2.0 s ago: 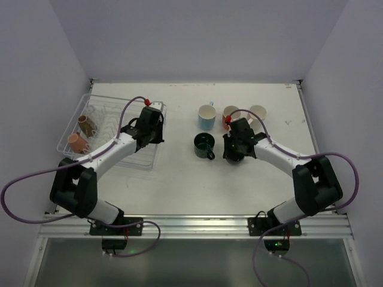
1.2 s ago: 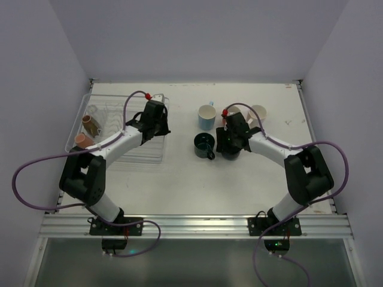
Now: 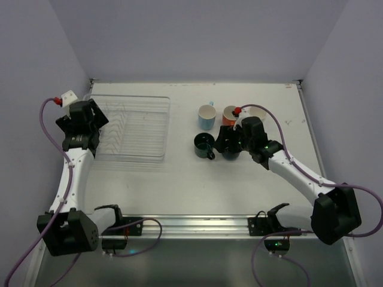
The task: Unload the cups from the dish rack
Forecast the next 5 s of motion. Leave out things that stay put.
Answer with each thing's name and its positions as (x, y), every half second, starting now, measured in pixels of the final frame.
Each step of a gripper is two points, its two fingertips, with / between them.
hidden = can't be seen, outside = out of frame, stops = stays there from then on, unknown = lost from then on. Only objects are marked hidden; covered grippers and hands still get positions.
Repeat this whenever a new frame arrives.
salmon pink mug: hidden (86, 142) (86, 142) (87, 142) (90, 138) (105, 121) (151, 112) (168, 123) (180, 128) (210, 131) (259, 137)
robot's left gripper: (78, 130)/(97, 117) (75, 142)/(92, 129) (79, 144)/(93, 132) (81, 143)/(90, 135) (81, 142)/(91, 134) (93, 122)/(102, 114) (152, 116)/(156, 114) (164, 123)/(166, 124) (171, 128)/(173, 129) (146, 113)/(161, 119) (133, 130)/(153, 134)
robot's right gripper: (214, 145)/(227, 144) (213, 144)/(226, 143) (213, 144)/(226, 143) (212, 144)/(225, 143) (212, 144)/(225, 143) (212, 141)/(222, 137) (200, 139)/(205, 133) (185, 133)/(188, 128) (176, 130)/(176, 130) (199, 132)/(200, 131) (253, 143)/(254, 144)

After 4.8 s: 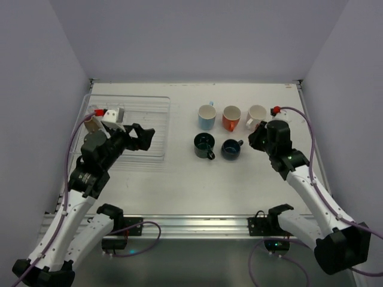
salmon pink mug: (260, 134) (257, 143) (255, 143) (254, 143) (254, 143) (254, 143) (254, 143) (254, 143) (254, 143) hidden (254, 143)
brown striped mug: (93, 125) (93, 125) (93, 125) (93, 125) (93, 125) (93, 125) (93, 125) (93, 125) (103, 119) (122, 111) (148, 119)
robot's left gripper: (133, 126)/(154, 130) (131, 130)/(152, 134) (132, 131)/(153, 134) (122, 122)/(144, 119) (84, 121)/(101, 108) (81, 127)/(95, 114) (83, 123)/(95, 113) (85, 122)/(93, 115) (82, 113)/(91, 105) (102, 108)/(109, 100) (143, 115)/(146, 112)
robot's right gripper: (250, 136)/(251, 137) (250, 143)/(252, 144) (246, 142)/(252, 144) (246, 128)/(262, 132) (237, 138)/(249, 139) (233, 138)/(245, 138) (233, 138)/(244, 139) (232, 139)/(244, 139) (218, 139)/(229, 137) (192, 143)/(199, 139) (171, 125)/(177, 121)

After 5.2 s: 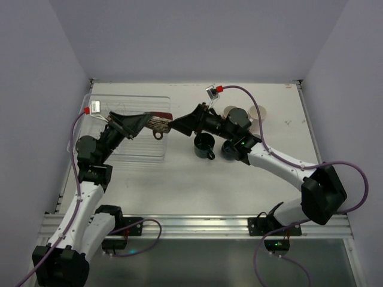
brown striped mug: (159, 124) (168, 126) (181, 136) (204, 172) stops
robot's left gripper: (149, 115)/(150, 114) (160, 119)/(160, 118) (138, 100)/(151, 99) (112, 125)/(134, 121) (109, 131)/(132, 127) (111, 126)/(133, 120) (91, 119)/(109, 108) (86, 114)/(101, 102) (88, 115)/(101, 104) (90, 111)/(98, 105) (90, 112)/(98, 106)
robot's right gripper: (169, 124)/(174, 121) (165, 124)/(165, 123) (177, 137)/(178, 136) (195, 177)/(197, 176) (198, 179)/(200, 177) (192, 177)/(203, 169) (195, 170)/(206, 162) (196, 170)/(204, 163) (197, 167)/(205, 160) (198, 165)/(206, 159) (199, 163)/(207, 157)

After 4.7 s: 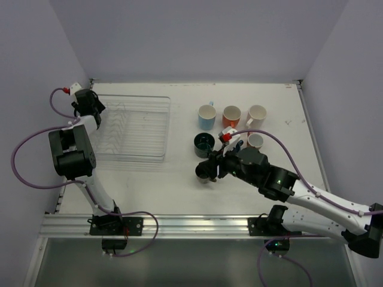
clear drinking glass: hidden hidden hidden (159, 117) (178, 126) (190, 130) (215, 152) (229, 167) (232, 173) stops
robot's left gripper: (90, 111)/(98, 105) (87, 108)/(95, 101) (98, 100)/(104, 94) (149, 114)/(151, 113) (169, 123)/(169, 123) (180, 128)/(179, 128) (158, 110)/(172, 115) (147, 140)/(165, 148) (146, 139)/(165, 148) (146, 139)/(164, 148) (142, 131)/(161, 141)
robot's right gripper: (199, 163)/(207, 157) (194, 162)/(202, 156) (179, 150)/(187, 143) (176, 138)/(184, 133) (178, 135)/(185, 130) (185, 134)/(186, 133) (207, 153)/(207, 153) (229, 173)/(230, 173) (226, 176)/(227, 175) (221, 174)/(229, 172) (247, 144)/(266, 140)

